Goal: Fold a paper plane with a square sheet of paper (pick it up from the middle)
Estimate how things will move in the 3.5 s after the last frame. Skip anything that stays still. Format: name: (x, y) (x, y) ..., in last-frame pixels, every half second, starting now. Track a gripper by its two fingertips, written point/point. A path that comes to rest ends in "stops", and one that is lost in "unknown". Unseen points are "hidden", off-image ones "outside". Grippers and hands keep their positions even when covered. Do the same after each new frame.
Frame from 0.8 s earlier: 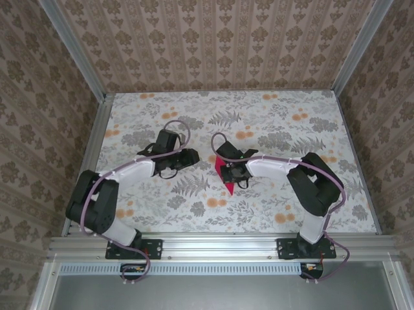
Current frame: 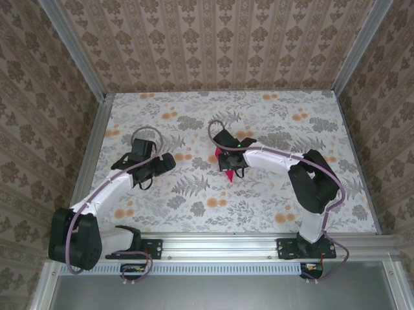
red paper plane: (225, 160) (228, 145) stops
robot's left gripper: (151, 172)/(170, 163) (146, 174)/(166, 165) (146, 175)/(166, 166) (141, 169)/(162, 159) (120, 157)/(141, 147) (114, 158)/(136, 152) (118, 150)/(140, 147) (125, 146)/(147, 146)
robot's right gripper: (229, 164)/(229, 164) (231, 151)/(231, 151) (228, 151)/(230, 151) (224, 142)/(235, 141) (254, 125)/(280, 126) (295, 143)/(319, 151) (286, 141)/(310, 144) (280, 142)/(302, 144)

